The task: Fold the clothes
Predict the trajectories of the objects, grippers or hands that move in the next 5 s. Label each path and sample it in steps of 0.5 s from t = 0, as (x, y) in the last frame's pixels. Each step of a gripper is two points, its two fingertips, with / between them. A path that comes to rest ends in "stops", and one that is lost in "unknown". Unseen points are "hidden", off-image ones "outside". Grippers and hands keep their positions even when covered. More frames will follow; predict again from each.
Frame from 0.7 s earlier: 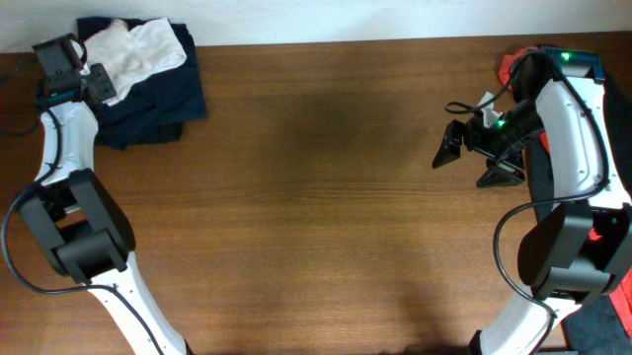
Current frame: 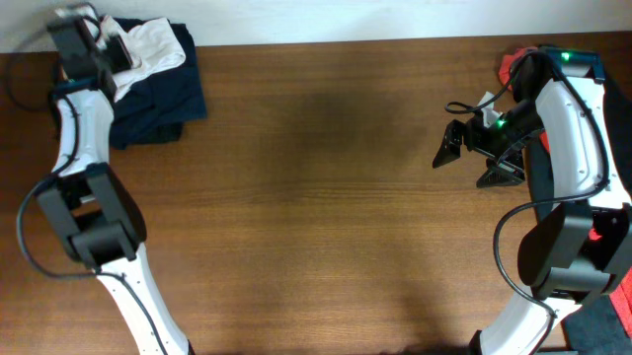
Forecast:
robot's left gripper: (90, 48)/(117, 41) (104, 12)/(131, 6) (91, 65)/(131, 53) (85, 37)/(133, 25) (104, 115)/(165, 104) (118, 150)/(184, 145) (129, 157)/(191, 151) stops
robot's right gripper: (435, 166)/(476, 185) (435, 165)/(476, 185) (435, 165)/(476, 184) (436, 165)/(477, 184) (487, 175)/(547, 188) (510, 227)/(576, 244) (497, 215)/(557, 231) (470, 220)/(524, 234) (476, 209)/(534, 211) (465, 202)/(519, 201) (449, 213)/(498, 215)

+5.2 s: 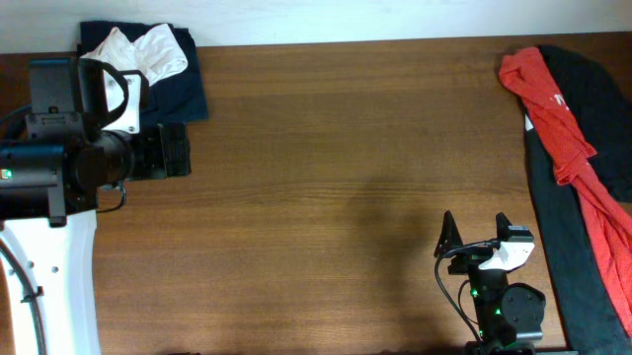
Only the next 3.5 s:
robot's left gripper: (128, 156)/(190, 151) (128, 156)/(190, 151) (125, 154)/(188, 149) (140, 196)/(197, 192) (145, 219)/(201, 216) (160, 230)/(210, 226) stops

